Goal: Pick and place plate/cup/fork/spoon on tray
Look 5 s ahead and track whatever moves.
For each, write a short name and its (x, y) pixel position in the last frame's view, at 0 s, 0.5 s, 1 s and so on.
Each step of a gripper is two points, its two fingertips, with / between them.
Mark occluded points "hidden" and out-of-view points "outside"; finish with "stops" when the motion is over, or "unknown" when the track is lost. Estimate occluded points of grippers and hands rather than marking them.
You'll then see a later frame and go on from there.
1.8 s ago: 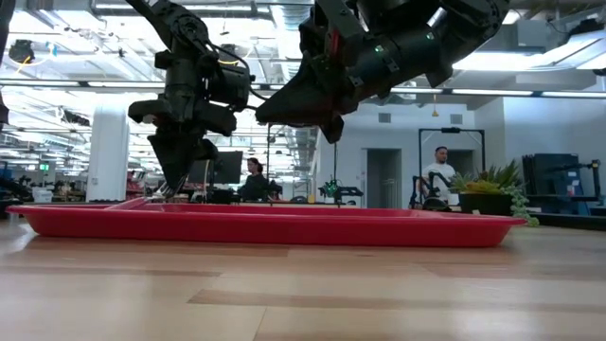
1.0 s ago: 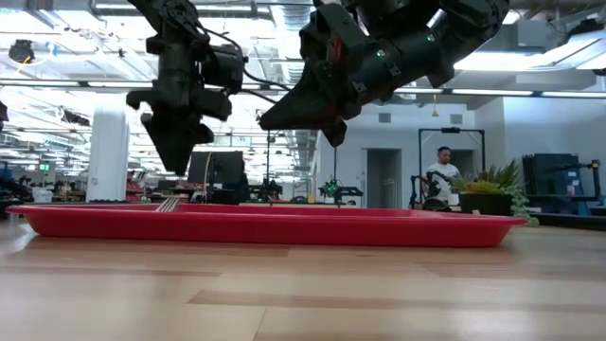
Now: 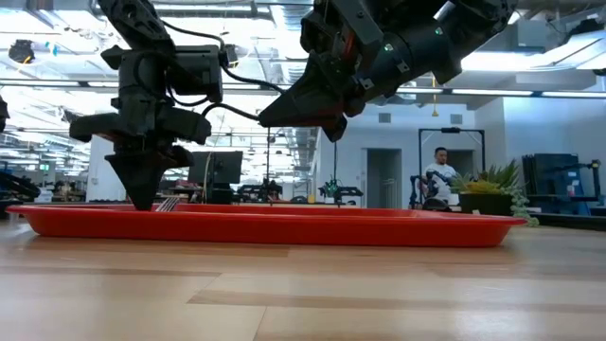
robot's left gripper: (143, 213)/(143, 213) (160, 211)/(160, 211) (154, 220)/(154, 220) (160, 219)/(160, 219) (177, 210)/(177, 210) (186, 218)/(186, 218) (186, 212)/(186, 212) (151, 220)/(151, 220) (172, 185)/(172, 185) (168, 145)/(168, 145) (168, 145)/(168, 145)
robot's right gripper: (261, 120)/(261, 121) (261, 121)/(261, 121) (261, 121)/(261, 121) (261, 121)/(261, 121) (261, 120)/(261, 122) (261, 121)/(261, 122) (261, 121)/(261, 122) (263, 124)/(263, 125) (343, 177)/(343, 177) (481, 231)/(480, 231) (483, 230)/(482, 230)

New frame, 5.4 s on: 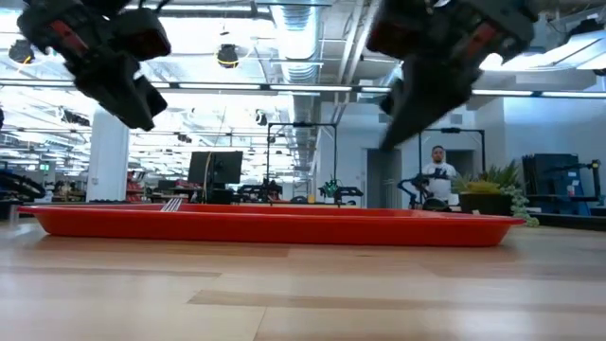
faceted blue-grey cup: hidden hidden hidden hidden hidden hidden (173, 148) (175, 156) (177, 168) stops
robot's left gripper: (149, 129)/(149, 129) (47, 97)/(47, 97) outside outside outside outside (168, 86)/(168, 86) (188, 146)/(188, 146) (192, 138)/(189, 135) (200, 58)/(197, 53) (177, 41)/(177, 41)
robot's right gripper: (380, 150)/(380, 150) (300, 159)/(299, 159) (298, 154)/(298, 154) (296, 150)/(296, 151) (296, 150)/(296, 151) (297, 143)/(296, 144) (315, 95)/(315, 95) (318, 96)/(317, 96) (316, 97)/(315, 98) (292, 80)/(291, 83) (232, 71)/(231, 74)

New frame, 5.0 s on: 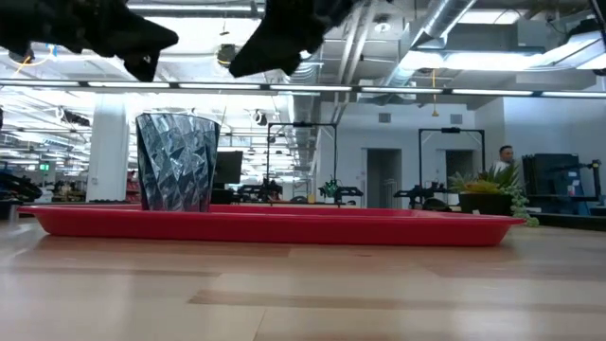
faceted blue-grey cup: (177, 168) (177, 168) (181, 167) (204, 166) (281, 160) (365, 167) (388, 185) stops
robot's left gripper: (177, 41)/(177, 41) (167, 38)/(167, 38) (166, 40)/(166, 40) (166, 42)/(166, 42) (165, 45)/(165, 45) (163, 42)/(163, 42) (163, 42)/(163, 42) (163, 43)/(163, 43) (163, 43)/(163, 43) (163, 45)/(163, 45) (161, 47)/(161, 47)
robot's right gripper: (232, 71)/(231, 74) (206, 103)/(203, 106) (207, 127)/(203, 127) (217, 134)/(215, 134) (282, 103)/(281, 103) (367, 140)/(367, 140) (383, 157)/(383, 157) (385, 159)/(385, 159) (387, 159)/(387, 160) (380, 137)/(380, 139) (385, 135)/(385, 136)

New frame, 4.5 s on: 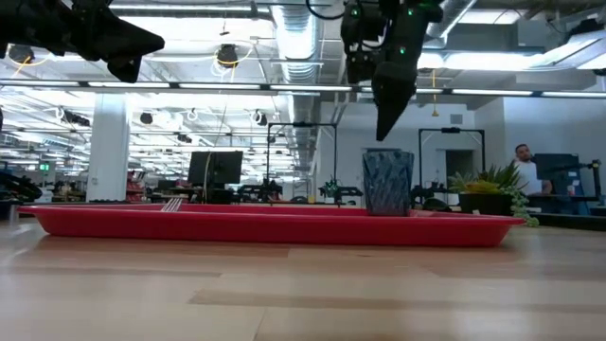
robot's left gripper: (163, 45)/(163, 45) (161, 47)/(161, 47) (166, 66)/(166, 66) (170, 67)/(170, 67) (170, 67)/(170, 67) (179, 68)/(179, 68) (168, 130)/(168, 130) (156, 165)/(156, 165) (138, 185)/(142, 186) (142, 194)/(150, 195) (139, 177)/(146, 180)
robot's right gripper: (380, 137)/(380, 139) (385, 135)/(385, 136) (446, 179)/(446, 179) (496, 225)/(495, 225) (510, 227)/(509, 227) (475, 170)/(473, 171) (370, 97)/(370, 97) (360, 58)/(360, 58) (358, 53)/(357, 53) (357, 49)/(356, 49) (354, 40)/(354, 41)

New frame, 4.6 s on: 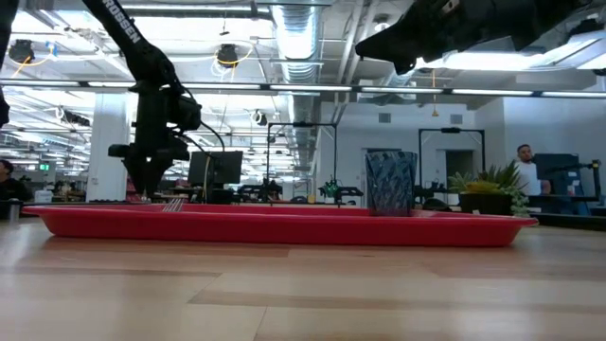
metal spoon with red handle: hidden hidden hidden hidden hidden hidden (150, 178) (137, 141) (154, 164) (171, 187) (184, 206)
robot's left gripper: (141, 194)/(149, 195) (135, 185)/(142, 187) (136, 202)/(143, 206) (135, 205)/(140, 207) (133, 210)/(136, 212) (143, 206)/(143, 206) (177, 161)/(177, 161) (159, 142)/(159, 142) (191, 186)/(191, 186) (180, 199)/(180, 199) (184, 206)/(185, 207)
robot's right gripper: (356, 48)/(356, 49) (355, 40)/(354, 41) (354, 41)/(354, 42) (355, 40)/(354, 41) (355, 40)/(354, 41) (355, 41)/(354, 41) (354, 43)/(354, 43) (353, 64)/(353, 64) (365, 88)/(365, 88) (371, 80)/(371, 81) (372, 81)/(372, 81)

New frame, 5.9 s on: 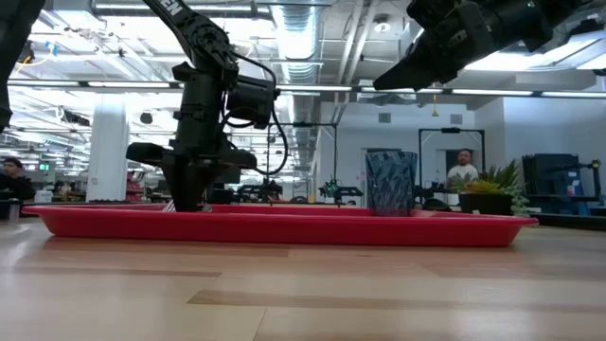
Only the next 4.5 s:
red plastic tray: (280, 225) (280, 225) (280, 225) (278, 225) (271, 224) (271, 224) (271, 224) (284, 224) (298, 225) (303, 225)
metal fork: (171, 207) (171, 207) (171, 207) (172, 207) (173, 207) (173, 207) (173, 207) (178, 207) (183, 207) (185, 207)
metal spoon with red handle: (192, 212) (193, 212) (193, 212) (193, 212) (194, 211) (194, 211) (194, 211) (200, 212) (205, 212) (207, 212)
robot's left gripper: (182, 215)/(185, 216) (202, 191)/(209, 191) (226, 203)/(226, 203) (209, 217)/(209, 217) (215, 206)/(215, 206) (232, 144)/(232, 144) (226, 127)/(226, 127) (223, 134)/(223, 134) (222, 137)/(222, 137) (225, 132)/(225, 132)
robot's right gripper: (374, 85)/(374, 85) (376, 88)/(375, 89) (376, 88)/(376, 88) (373, 74)/(373, 74) (376, 69)/(376, 69) (441, 140)/(440, 140) (467, 218)/(466, 218) (490, 225)/(490, 225) (515, 230)/(514, 230) (514, 188)/(513, 189)

